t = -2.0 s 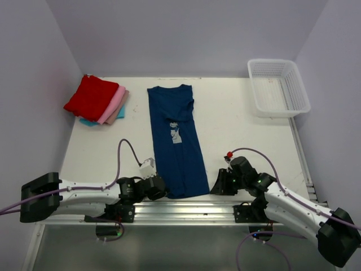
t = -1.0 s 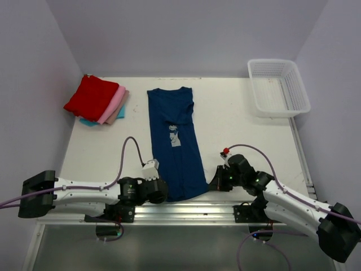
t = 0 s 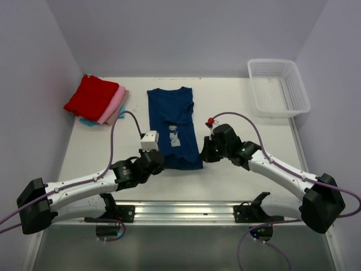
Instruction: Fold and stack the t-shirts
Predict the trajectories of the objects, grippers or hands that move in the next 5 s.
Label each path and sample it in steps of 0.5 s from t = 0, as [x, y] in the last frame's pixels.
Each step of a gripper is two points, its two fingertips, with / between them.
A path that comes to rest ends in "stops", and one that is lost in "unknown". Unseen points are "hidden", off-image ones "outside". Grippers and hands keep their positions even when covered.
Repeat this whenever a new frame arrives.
navy blue t-shirt: [173, 128] [173, 126] [173, 124] [173, 121] stops
robot's left gripper: [161, 157]/[161, 157] [158, 144]/[159, 144] [152, 138]/[153, 138] [155, 126]/[156, 126] [138, 103]/[155, 100] [138, 118]/[155, 116] [141, 146]/[157, 145] [147, 146]/[160, 145] [151, 146]/[161, 146] [154, 148]/[160, 146] [147, 149]/[159, 146]
robot's right gripper: [200, 158]/[200, 158] [194, 137]/[194, 137] [192, 126]/[192, 126] [190, 116]/[190, 116] [185, 98]/[202, 97] [194, 109]/[211, 108] [196, 135]/[204, 135] [195, 141]/[201, 141] [195, 143]/[199, 144] [194, 143]/[197, 143] [194, 143]/[196, 143]

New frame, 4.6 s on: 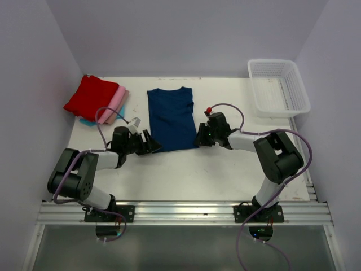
navy blue t-shirt: [173, 120] [173, 120] [172, 125] [171, 130] [173, 142] [174, 143] [172, 134] [168, 119] [165, 107] [164, 103] [166, 106]
robot's left gripper: [152, 148]/[161, 146] [149, 148]/[160, 145] [160, 147]/[163, 146] [163, 155]/[163, 155] [162, 169]/[162, 169] [157, 164]/[157, 164] [155, 144]/[155, 144] [156, 125]/[156, 125] [132, 95]/[147, 89] [139, 100]/[153, 96] [152, 107]/[163, 103]
robot's right gripper: [194, 143]/[197, 143] [194, 143]/[196, 143] [195, 143]/[195, 143] [196, 145]/[196, 145] [198, 161]/[198, 161] [202, 158]/[202, 158] [197, 132]/[197, 132] [188, 110]/[188, 110] [177, 90]/[193, 90] [182, 90]/[196, 89] [175, 103]/[175, 103]

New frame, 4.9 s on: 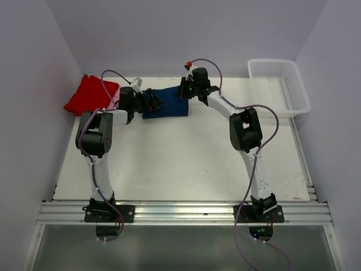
navy blue t-shirt: [165, 103] [168, 114] [182, 138] [181, 153] [180, 158] [180, 159] [181, 158] [181, 157] [156, 128] [121, 81] [101, 59]
robot's left gripper: [151, 107]/[163, 103] [154, 115]/[165, 111] [168, 150]/[180, 149] [162, 167]/[176, 166] [150, 162]/[167, 159] [149, 169]/[164, 166] [170, 166]/[182, 162] [175, 166]/[176, 166] [158, 125]/[158, 125] [110, 80]/[110, 80] [86, 46]/[86, 46]
robot's right gripper: [175, 95]/[175, 95] [176, 118]/[176, 118] [195, 142]/[195, 142] [207, 151]/[207, 151] [181, 158]/[181, 158] [180, 163]/[180, 163] [181, 163]/[181, 163] [182, 162]/[182, 162] [188, 139]/[200, 134] [202, 157]/[215, 152] [206, 160]/[219, 156]

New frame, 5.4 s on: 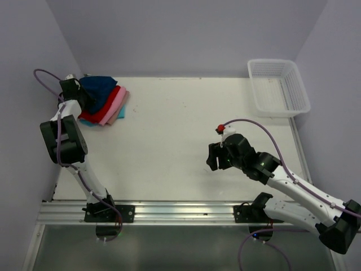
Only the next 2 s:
robot's left gripper: [95, 102]/[95, 101] [85, 102]/[98, 90] [75, 83]/[86, 72] [101, 103]/[101, 103] [96, 77]/[106, 68]

